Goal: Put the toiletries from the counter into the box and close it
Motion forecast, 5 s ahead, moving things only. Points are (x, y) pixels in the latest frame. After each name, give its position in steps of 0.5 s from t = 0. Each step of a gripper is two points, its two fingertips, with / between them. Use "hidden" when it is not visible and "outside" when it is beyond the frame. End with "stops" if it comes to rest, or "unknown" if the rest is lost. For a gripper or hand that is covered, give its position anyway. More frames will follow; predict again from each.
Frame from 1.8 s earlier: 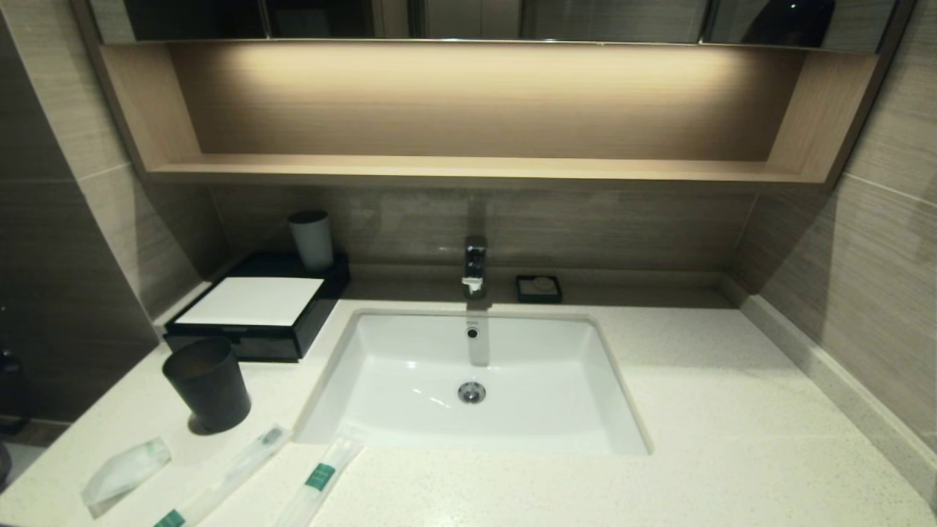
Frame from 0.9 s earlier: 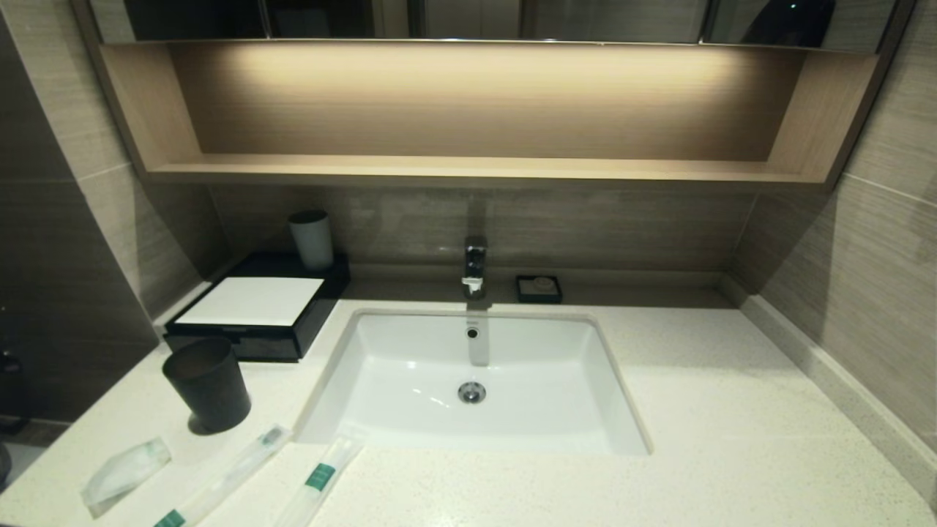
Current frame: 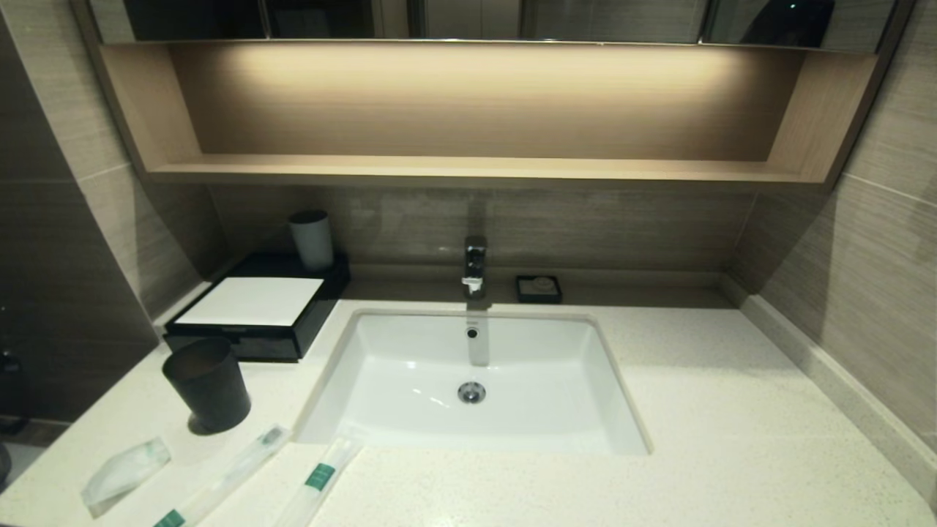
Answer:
robot's left gripper: outside (29, 368)/(32, 368) (112, 378)/(114, 378) (130, 414)/(152, 413) (96, 446)/(171, 440) (101, 427)/(192, 421) (131, 398)/(220, 393) (154, 401)/(238, 399) (162, 397)/(245, 396) (166, 384)/(248, 383) (184, 385)/(235, 384)

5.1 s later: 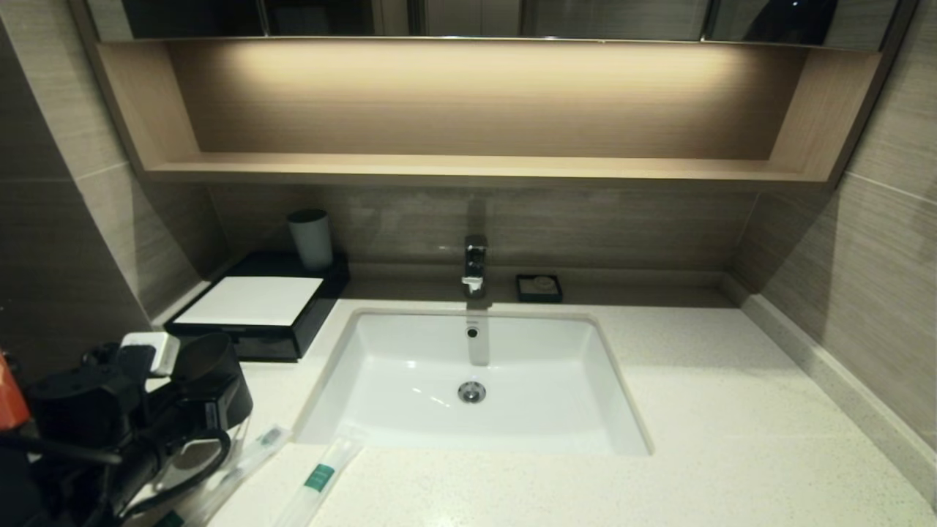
black cup: (212, 379) (199, 360) (168, 307) (175, 257) (201, 244) (197, 248) (207, 238) (221, 242) (226, 246) (231, 250) (235, 254)
robot's left gripper: (186, 385)/(234, 384) (173, 363)/(220, 363) (135, 311)/(188, 310) (146, 254)/(196, 254) (178, 242)/(220, 242) (178, 248)/(218, 248) (188, 233)/(225, 233) (207, 238)/(242, 239) (219, 250)/(252, 251) stops

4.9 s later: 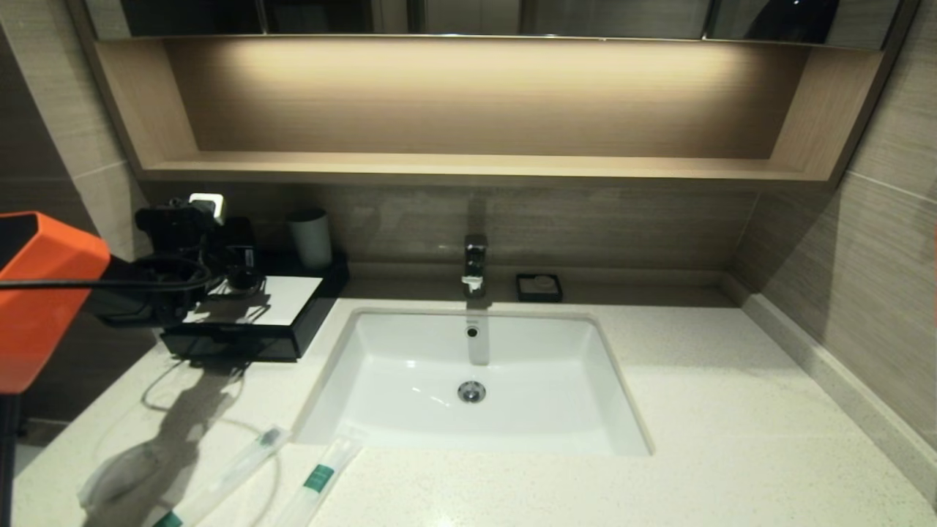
robot's left gripper: (218, 249)/(251, 250) (214, 249)/(254, 250) (206, 248)/(260, 249) (190, 231)/(253, 233) (155, 205)/(216, 207) (164, 271)/(166, 271) (184, 282)/(186, 282) (205, 273)/(207, 273) (214, 278)/(216, 278) (225, 276)/(227, 276) (230, 268)/(232, 268)

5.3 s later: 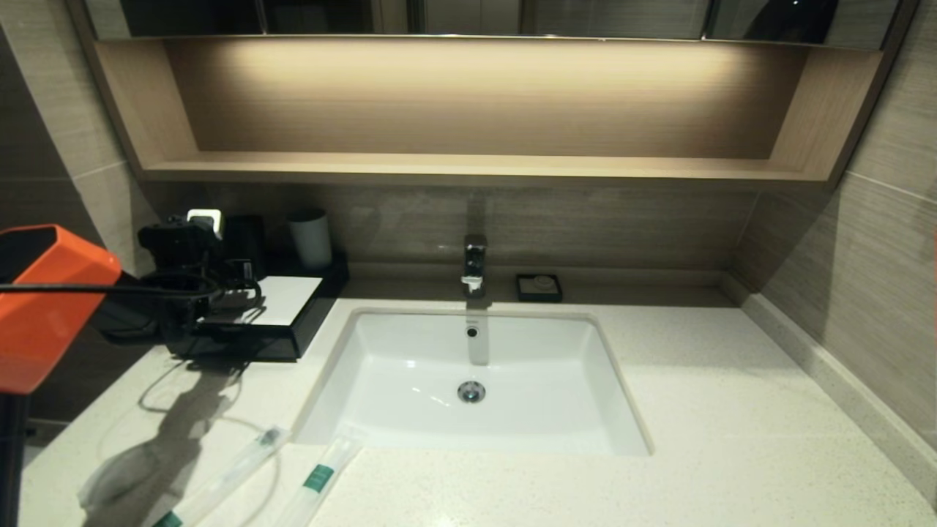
robot's left gripper: (230, 262)/(231, 262) (230, 263)/(231, 263) (229, 259)/(230, 259) (228, 259)/(229, 259) (205, 254)/(206, 254) (209, 245)/(211, 245) (221, 260)/(223, 260) (229, 261)/(231, 261) (236, 263)/(237, 263) stops

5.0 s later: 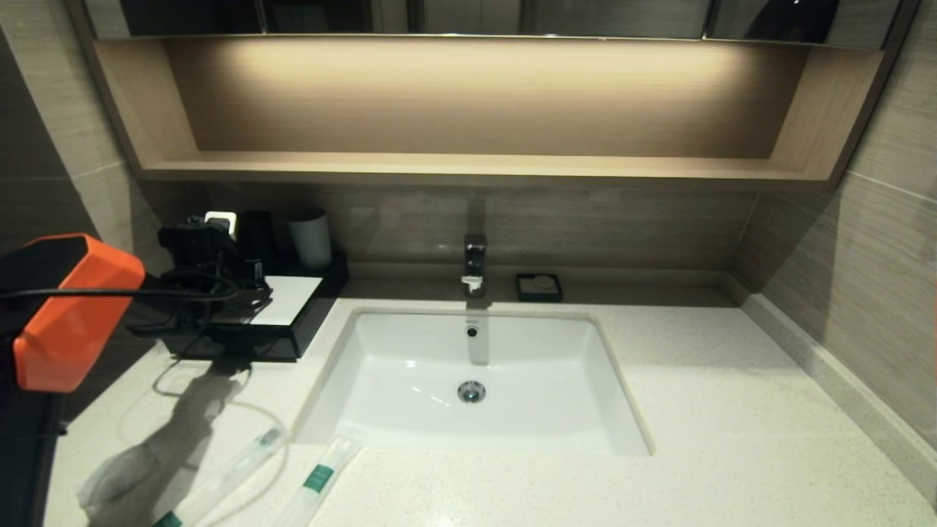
robot's left gripper: (240, 261)/(241, 261) (236, 260)/(238, 260) (207, 259)/(209, 259) (141, 307)/(143, 306) (59, 359)/(82, 356) (13, 364)/(102, 353) outside/(90, 423) (12, 413)/(105, 394) (106, 336)/(109, 335) (179, 350)/(181, 349) (199, 355)/(201, 354)

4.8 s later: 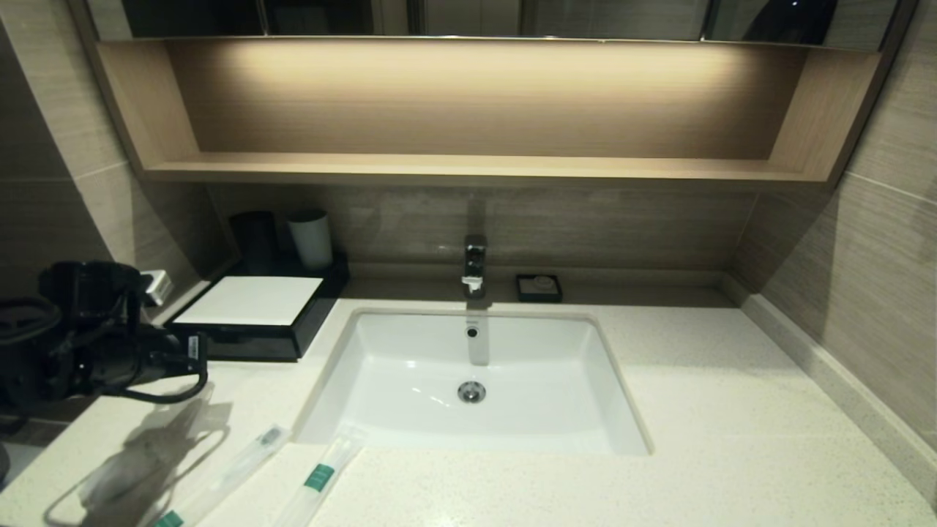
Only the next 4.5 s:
robot's left gripper: (194, 355)/(196, 354) (204, 354)/(206, 354) (217, 345)/(219, 345) (220, 353)/(222, 353) (205, 352)/(207, 352) (203, 338)/(205, 338) (210, 344)/(212, 343) (216, 339)/(218, 339) (222, 340)/(224, 340) (216, 351)/(217, 351)

